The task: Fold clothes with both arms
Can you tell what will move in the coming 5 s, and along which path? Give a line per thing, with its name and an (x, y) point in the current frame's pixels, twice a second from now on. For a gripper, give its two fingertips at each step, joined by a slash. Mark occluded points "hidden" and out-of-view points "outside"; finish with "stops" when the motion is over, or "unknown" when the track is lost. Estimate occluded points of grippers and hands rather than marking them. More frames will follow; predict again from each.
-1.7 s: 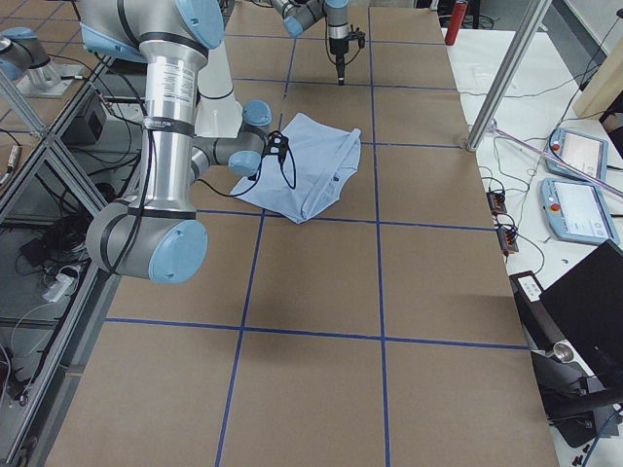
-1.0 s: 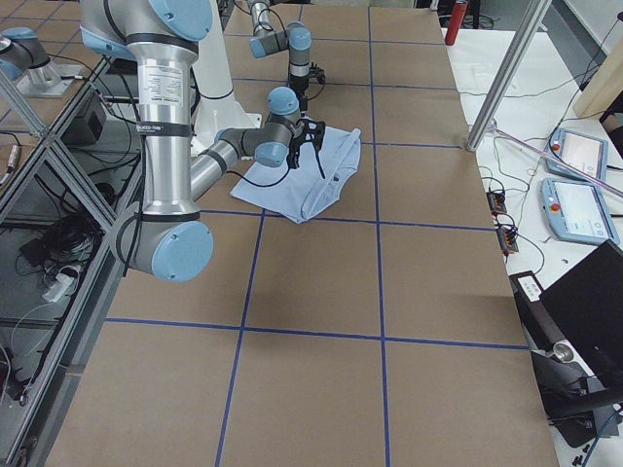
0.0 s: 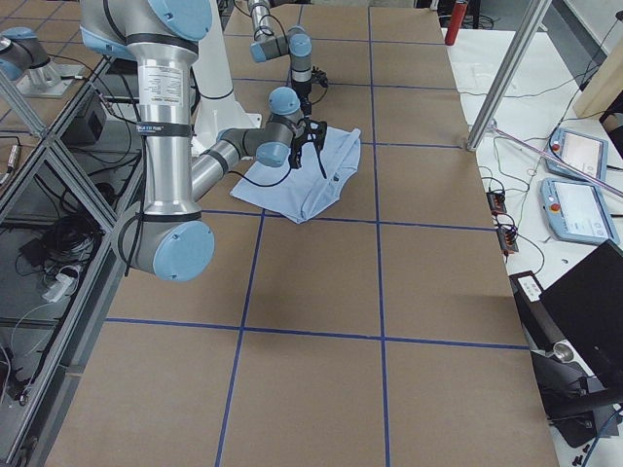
light blue shirt: (301, 168) (301, 168) (301, 168) (301, 168) (305, 164) (310, 159) (319, 155) (336, 149) (353, 144) (360, 142) (360, 142)
robot's left gripper: (301, 111)/(306, 121) (299, 112)/(304, 121) (299, 114)/(303, 121) (300, 117)/(301, 119) (300, 115)/(301, 115) (317, 107)/(317, 107) (348, 106)/(348, 106) (386, 103)/(386, 103) (409, 107)/(409, 107) (411, 103)/(413, 108) (402, 93)/(404, 103)
robot's right gripper: (304, 143)/(299, 166) (304, 143)/(299, 166) (304, 143)/(299, 166) (304, 143)/(299, 166) (304, 144)/(299, 166) (306, 146)/(301, 168) (309, 149)/(303, 171) (310, 149)/(304, 171) (311, 149)/(306, 171) (317, 147)/(312, 169) (325, 138)/(324, 157)

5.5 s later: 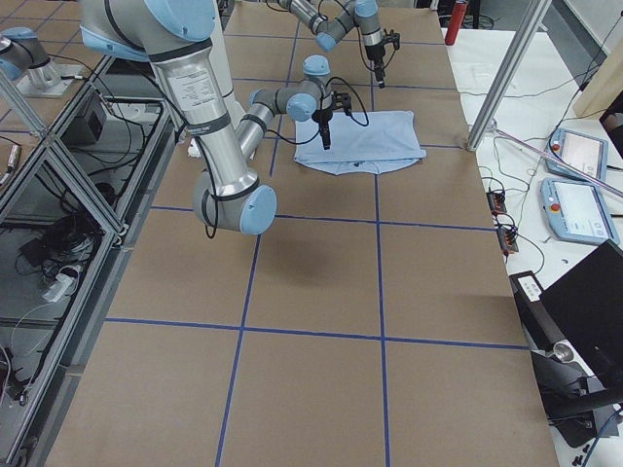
robot's left gripper: (383, 78)/(382, 88) (374, 73)/(374, 82) (372, 74)/(372, 84) (371, 76)/(370, 85) (370, 77)/(370, 86) (367, 80)/(367, 89) stops
robot's right gripper: (323, 132)/(326, 149) (313, 147)/(320, 161) (311, 153)/(318, 166) (309, 155)/(316, 168) (311, 158)/(318, 171) (318, 169)/(326, 182) (323, 173)/(331, 186) (344, 156)/(352, 168) (359, 152)/(367, 164) (359, 156)/(367, 167) (360, 159)/(368, 170)

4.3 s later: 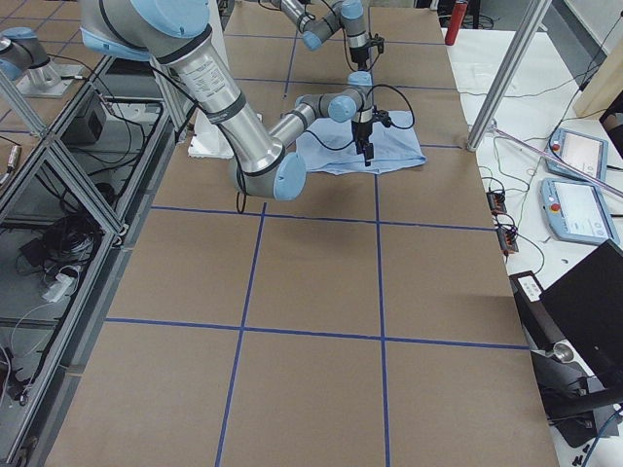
robot's left gripper: (365, 81)/(365, 91) (365, 82)/(365, 91) (366, 82)/(365, 91) (366, 82)/(365, 91) (344, 88)/(346, 95) (305, 100)/(312, 108) (302, 109)/(311, 118) (300, 109)/(308, 118) (296, 111)/(303, 120) stops
robot's right gripper: (359, 155)/(367, 166) (359, 158)/(367, 169) (363, 166)/(372, 177) (373, 166)/(381, 179) (361, 146)/(369, 162) (342, 132)/(347, 150) (335, 132)/(339, 150) stops

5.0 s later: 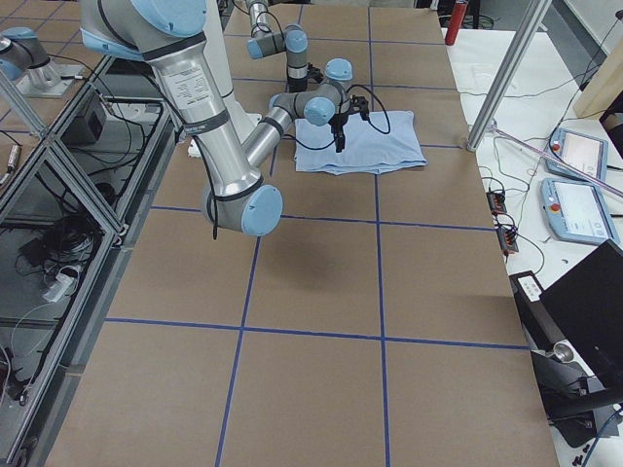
light blue shirt: (358, 142) (358, 142) (358, 142) (358, 142) (358, 142) (358, 142) (358, 142) (358, 142) (358, 142) (357, 141) (336, 139)
robot's left gripper: (298, 115)/(299, 117) (297, 113)/(297, 114) (296, 113)/(296, 113) (295, 114)/(295, 114) (294, 114)/(295, 114) (294, 114)/(295, 114) (294, 114)/(295, 114) (294, 114)/(295, 114) (294, 114)/(295, 114) (293, 113)/(293, 113) (276, 108)/(276, 108)
robot's right gripper: (334, 134)/(338, 152) (328, 132)/(330, 150) (313, 134)/(306, 150) (307, 146)/(296, 161) (302, 149)/(290, 164) (301, 152)/(289, 166) (301, 155)/(291, 168) (302, 155)/(293, 166) (299, 159)/(298, 160) (300, 152)/(299, 153) (277, 136)/(276, 137)

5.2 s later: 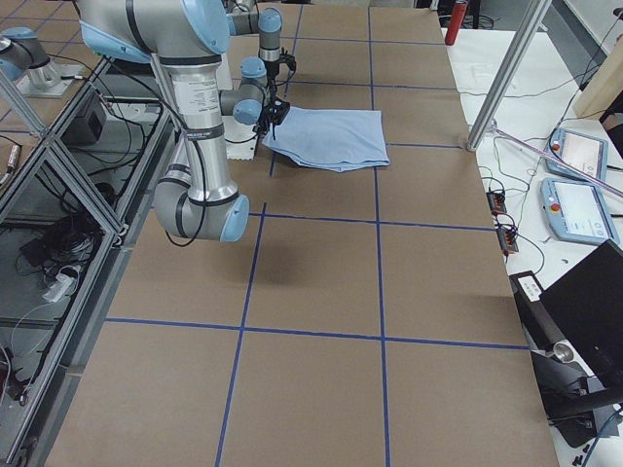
light blue shirt: (328, 138) (327, 139) (330, 139) (336, 139) (341, 139) (346, 139) (351, 140) stops
robot's left gripper: (269, 103)/(269, 103) (267, 101)/(267, 101) (285, 100)/(285, 100) (311, 102)/(311, 102) (324, 99)/(324, 99) (341, 102)/(341, 102) (375, 103)/(377, 105) (381, 93)/(390, 100) (385, 73)/(392, 80) (398, 28)/(399, 37) outside
robot's right gripper: (267, 134)/(267, 135) (265, 135)/(265, 136) (292, 135)/(291, 136) (319, 136)/(318, 137) (335, 135)/(334, 135) (351, 135)/(351, 136) (387, 145)/(382, 152) (403, 141)/(393, 158) (397, 139)/(393, 156) (406, 170)/(411, 191) (396, 250)/(409, 278)

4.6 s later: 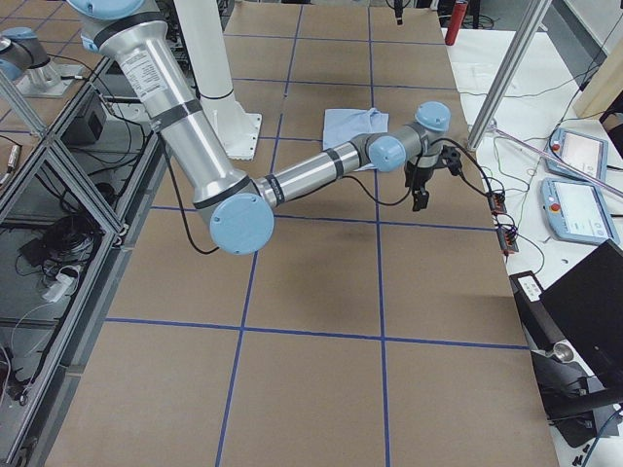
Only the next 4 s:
robot's left gripper: (399, 15)/(399, 26) outside outside outside outside stops
robot's right gripper: (407, 187)/(415, 209) (387, 267)/(400, 296) (360, 296)/(371, 328) (355, 291)/(360, 324) (358, 283)/(360, 317) stops

